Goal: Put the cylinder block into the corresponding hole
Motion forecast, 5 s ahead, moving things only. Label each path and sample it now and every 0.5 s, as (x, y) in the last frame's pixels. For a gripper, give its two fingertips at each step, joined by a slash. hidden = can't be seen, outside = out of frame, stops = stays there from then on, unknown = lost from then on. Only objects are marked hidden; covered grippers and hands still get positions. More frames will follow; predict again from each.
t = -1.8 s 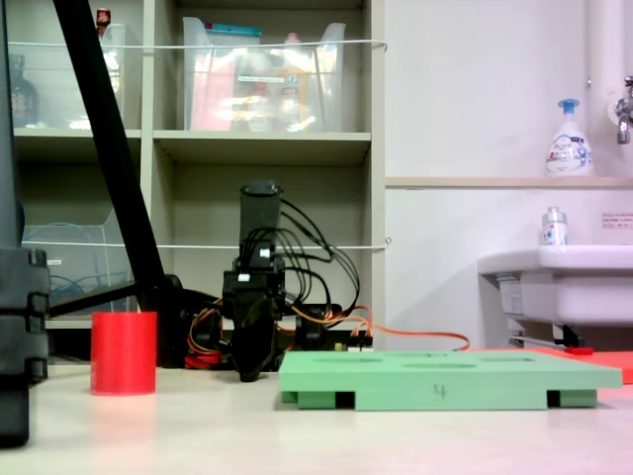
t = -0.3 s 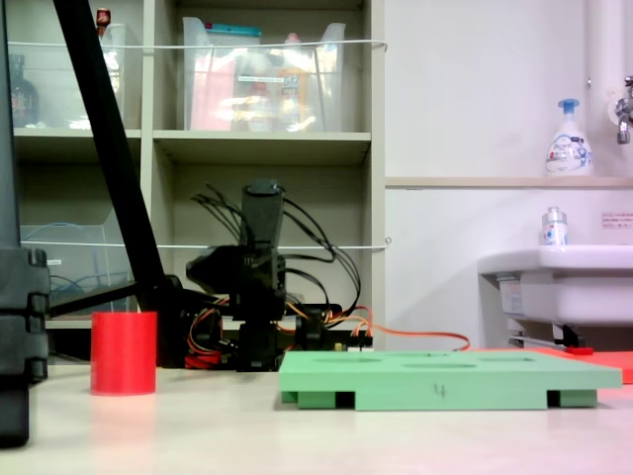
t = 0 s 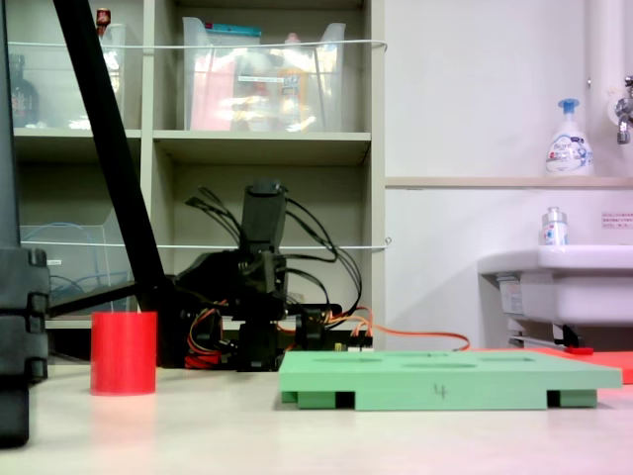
red cylinder block: (124, 353) (124, 353) (124, 353) (129, 353) (135, 353) (122, 353) (121, 354) (123, 355) (124, 355) (130, 353) (200, 295)
gripper: (206, 367)/(248, 317) (173, 396)/(218, 327) (139, 423)/(184, 349) (124, 428)/(164, 362) (135, 422)/(167, 370) (145, 363)/(164, 332) (159, 374)/(204, 310) (144, 417)/(190, 349) (103, 441)/(154, 366) (106, 430)/(147, 373) (156, 348)/(204, 287)

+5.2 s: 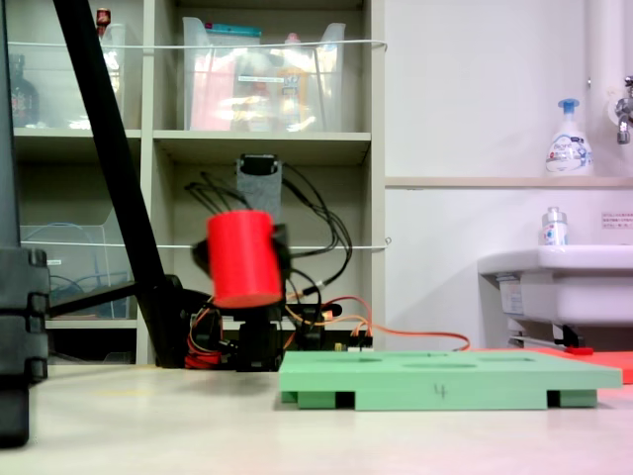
red cylinder block: (243, 258) (345, 268) (321, 285) (387, 297) (427, 314) (440, 331) (435, 345) (435, 358) stops
gripper: (218, 326)/(269, 266) (331, 336)/(379, 277) (292, 355)/(340, 298) (379, 374)/(428, 313) (410, 402)/(460, 337) (439, 413)/(487, 347) (419, 423)/(470, 359) (362, 420)/(433, 337) (276, 342)/(301, 288) (253, 417)/(245, 383) (263, 426)/(257, 400)

